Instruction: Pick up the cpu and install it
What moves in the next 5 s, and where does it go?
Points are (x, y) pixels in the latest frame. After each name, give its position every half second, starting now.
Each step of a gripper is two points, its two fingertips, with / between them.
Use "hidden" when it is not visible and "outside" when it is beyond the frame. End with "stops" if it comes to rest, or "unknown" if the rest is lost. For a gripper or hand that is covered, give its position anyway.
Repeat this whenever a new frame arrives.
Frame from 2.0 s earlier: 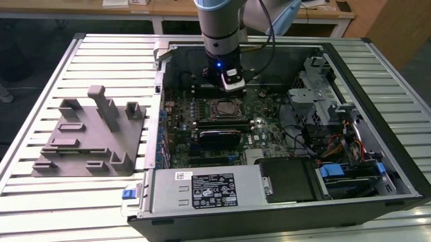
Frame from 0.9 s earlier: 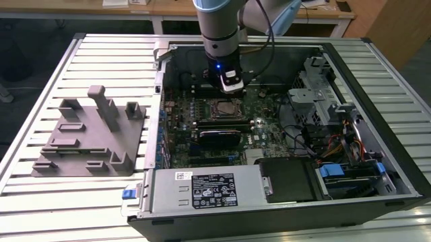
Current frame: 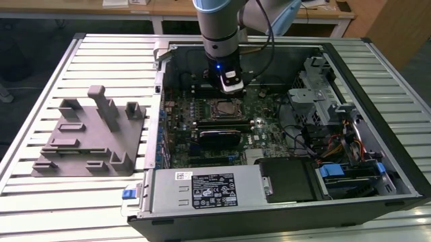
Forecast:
gripper: (228, 100)/(228, 100) (228, 99)/(228, 99) (228, 97)/(228, 97) (228, 97)/(228, 97) (228, 98)/(228, 98) (228, 101)/(228, 101) (228, 104)/(227, 104) stops

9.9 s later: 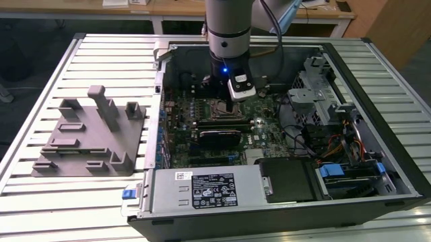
gripper: (230, 113)/(229, 113) (229, 114)/(229, 114) (229, 115)/(229, 115) (228, 117)/(228, 117) (225, 119)/(224, 119) (221, 121)/(221, 121) (220, 123)/(219, 122) (220, 122)/(219, 122) (218, 123)/(218, 123) stops

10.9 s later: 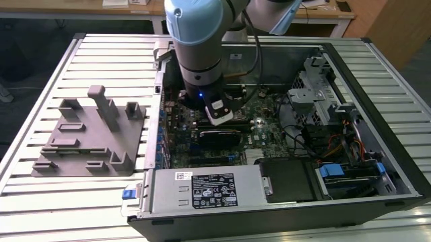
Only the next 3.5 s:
gripper: (208, 118)/(208, 118) (208, 115)/(208, 115) (210, 115)/(210, 115) (213, 114)/(213, 114) (216, 112)/(215, 112) (220, 111)/(219, 111) (223, 111)/(223, 111) (226, 110)/(225, 110)

